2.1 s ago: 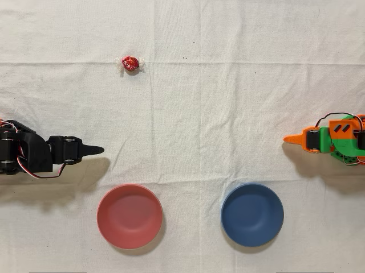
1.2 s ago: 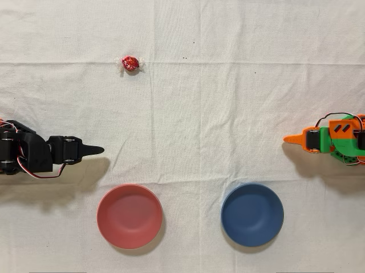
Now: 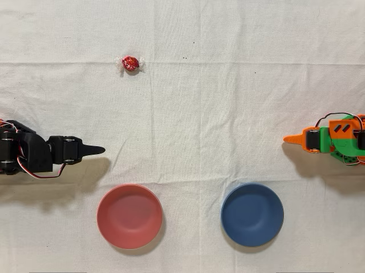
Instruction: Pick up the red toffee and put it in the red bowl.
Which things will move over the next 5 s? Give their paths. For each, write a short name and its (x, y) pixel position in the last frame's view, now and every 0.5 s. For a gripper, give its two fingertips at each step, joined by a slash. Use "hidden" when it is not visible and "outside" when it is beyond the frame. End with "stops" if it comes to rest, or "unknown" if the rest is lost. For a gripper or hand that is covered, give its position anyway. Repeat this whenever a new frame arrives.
gripper: (102, 149)/(103, 149) (102, 149)/(102, 149) (106, 150)/(106, 150) (117, 146)/(117, 146) (139, 104)/(139, 104) (134, 74)/(137, 70) (123, 62)/(135, 41) (129, 60)/(138, 41) (131, 60)/(138, 40) (130, 58)/(135, 37) (135, 66)/(141, 46)

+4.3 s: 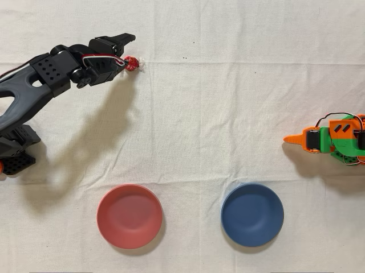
red wrapped toffee: (131, 64) (130, 64) (130, 64) (130, 64) (130, 64) (131, 64) (131, 65) (131, 65) (130, 64) (141, 86) (147, 123)
gripper: (129, 59)/(135, 38) (134, 62)/(140, 41) (130, 79)/(137, 60) (129, 81)/(136, 63) (131, 76)/(138, 57) (129, 70)/(135, 53) (129, 70)/(133, 59) (129, 70)/(133, 60) (130, 69)/(133, 59) (140, 85)/(144, 75) (148, 124)/(153, 115)

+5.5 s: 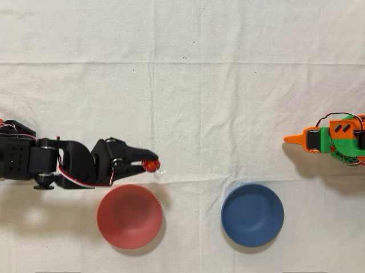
red wrapped toffee: (151, 164) (146, 202) (136, 228) (132, 230) (145, 214) (148, 209) stops
gripper: (151, 164)/(157, 157) (148, 201)/(156, 196) (136, 227)/(144, 224) (130, 231)/(138, 228) (129, 230)/(148, 223) (128, 229)/(146, 223) (137, 194)/(145, 189) (130, 170)/(133, 168) (124, 160)/(124, 160) (121, 156)/(121, 156) (114, 154)/(114, 154)

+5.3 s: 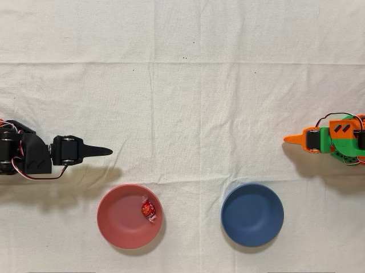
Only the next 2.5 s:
gripper: (112, 151)/(112, 151) (102, 146)/(102, 146) stops

